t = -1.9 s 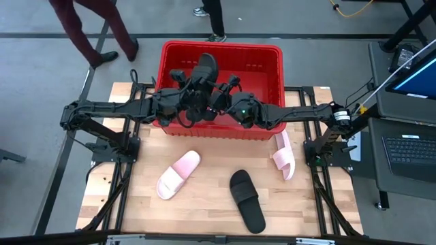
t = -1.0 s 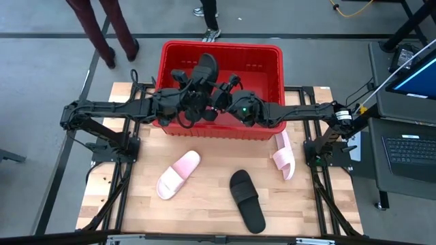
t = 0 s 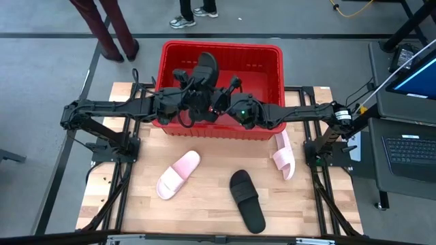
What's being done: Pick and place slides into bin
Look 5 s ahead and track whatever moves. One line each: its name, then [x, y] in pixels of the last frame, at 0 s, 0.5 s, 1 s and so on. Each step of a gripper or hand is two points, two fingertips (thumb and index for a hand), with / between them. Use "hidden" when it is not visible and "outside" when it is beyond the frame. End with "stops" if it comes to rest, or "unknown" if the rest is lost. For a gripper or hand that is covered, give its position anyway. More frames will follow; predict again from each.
black slide sandal: [203, 86] [203, 86] [211, 84] [224, 78] [243, 86] [248, 92] [257, 92] [257, 87] [255, 86] stops
robot's left gripper: [205, 83]/[205, 83] [204, 81]/[204, 82] [206, 83]/[207, 88] [193, 79]/[196, 85] [186, 78]/[189, 83] stops
robot's right gripper: [210, 80]/[210, 79] [211, 79]/[211, 79] [216, 76]/[216, 76] [231, 69]/[231, 69] [249, 77]/[249, 77] [255, 85]/[255, 85] [261, 84]/[261, 84] [263, 76]/[263, 76] [261, 78]/[261, 78] stops

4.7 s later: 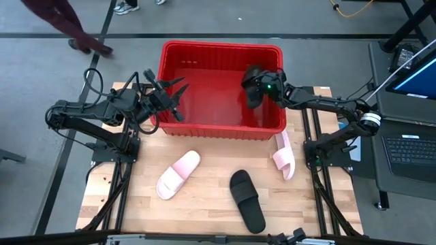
black slide sandal: [253, 86] [253, 88] [254, 89] [254, 90] [253, 91] [255, 94] [258, 98] stops
robot's left gripper: [185, 78]/[188, 83] [185, 78]/[189, 83] [185, 78]/[189, 83] [185, 78]/[189, 83] [185, 78]/[189, 83] [185, 78]/[189, 83] [185, 78]/[189, 83] [185, 78]/[189, 84] [188, 88]/[190, 93] [190, 108]/[190, 108] [195, 127]/[195, 127]
robot's right gripper: [258, 77]/[258, 77] [260, 78]/[260, 78] [258, 80]/[258, 80] [257, 81]/[257, 81] [257, 81]/[257, 81] [258, 81]/[260, 79] [257, 82]/[260, 79] [248, 71]/[252, 67] [239, 75]/[239, 75] [235, 110]/[235, 110] [248, 155]/[248, 155]

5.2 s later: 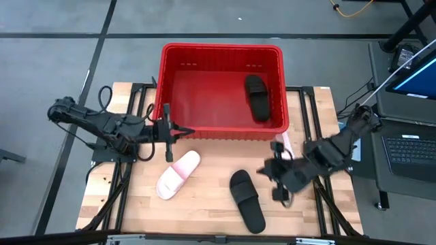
black slide sandal: [247, 201] [247, 201] [247, 201] [247, 201] [247, 201] [246, 199] [246, 197] [245, 194] [241, 190] [238, 186] [233, 154]
robot's right gripper: [257, 174]/[257, 174] [261, 199]/[261, 199] [261, 205]/[261, 205] [256, 203]/[255, 196] [251, 204]/[250, 197] [248, 204]/[247, 196] [247, 198]/[246, 191] [245, 187]/[245, 186] [243, 188]/[243, 187] [236, 174]/[236, 173] [233, 143]/[233, 142]

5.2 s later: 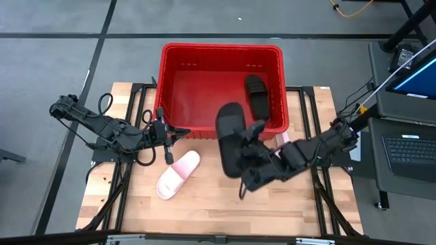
black slide sandal: [232, 140] [232, 119] [223, 105] [223, 86] [225, 80] [224, 78] [225, 76] [228, 76] [232, 83] [235, 91] [235, 92]
hand on the right: outside outside outside outside outside outside outside [261, 242]/[264, 236] [262, 238]/[263, 231] [262, 234]/[262, 225] [263, 232]/[263, 222]
robot's left gripper: [191, 131]/[191, 131] [191, 131]/[191, 131] [191, 131]/[191, 131] [191, 131]/[191, 131] [191, 131]/[191, 131] [193, 119]/[193, 119] [198, 107]/[198, 107] [195, 91]/[195, 92] [192, 87]/[192, 87] stops
robot's right gripper: [234, 130]/[234, 129] [233, 107]/[233, 106] [222, 90]/[222, 89] [225, 71]/[225, 70] [226, 66]/[227, 65] [226, 60]/[226, 60] [228, 62]/[228, 61] [229, 61]/[229, 61] [230, 76]/[230, 76] [235, 81]/[235, 80] [235, 82]/[235, 81]

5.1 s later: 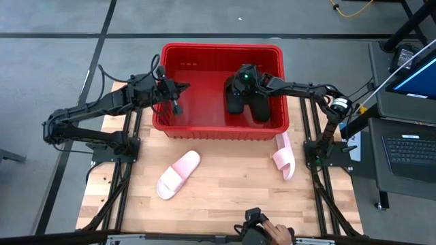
hand on the right: [264, 231]/[263, 222] [264, 233]/[264, 223] [264, 231]/[264, 221] [264, 229]/[263, 218] [264, 228]/[263, 217] [264, 228]/[262, 217] [265, 232]/[264, 221] [267, 239]/[269, 230] outside outside outside
robot's left gripper: [190, 85]/[190, 85] [190, 84]/[190, 84] [190, 84]/[190, 84] [191, 87]/[191, 87] [191, 86]/[191, 87] [191, 86]/[191, 87] [191, 86]/[191, 87] [191, 87]/[191, 87] [193, 91]/[193, 91] [196, 106]/[196, 106] [196, 120]/[196, 120]
robot's right gripper: [235, 82]/[235, 81] [237, 85]/[237, 84] [236, 81]/[236, 80] [237, 84]/[237, 83] [237, 83]/[237, 81] [237, 85]/[237, 82] [234, 88]/[235, 82] [236, 83]/[238, 76] [244, 80]/[247, 75] [245, 94]/[245, 94] [244, 118]/[244, 118]

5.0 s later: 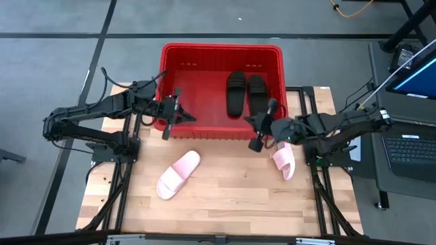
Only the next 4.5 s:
robot's left gripper: [196, 120]/[196, 120] [196, 123]/[196, 123] [191, 132]/[191, 132] [189, 149]/[189, 149] [185, 169]/[185, 169] [185, 195]/[185, 195] [173, 201]/[173, 201] [164, 196]/[164, 196] [165, 197]/[166, 197] [169, 200]/[170, 201]
robot's right gripper: [244, 118]/[244, 118] [252, 138]/[252, 138] [248, 142]/[248, 141] [244, 138]/[244, 138] [245, 145]/[245, 145] [246, 152]/[246, 152] [247, 153]/[247, 153] [244, 157]/[245, 156] [243, 153]/[243, 152] [242, 150]/[242, 150]

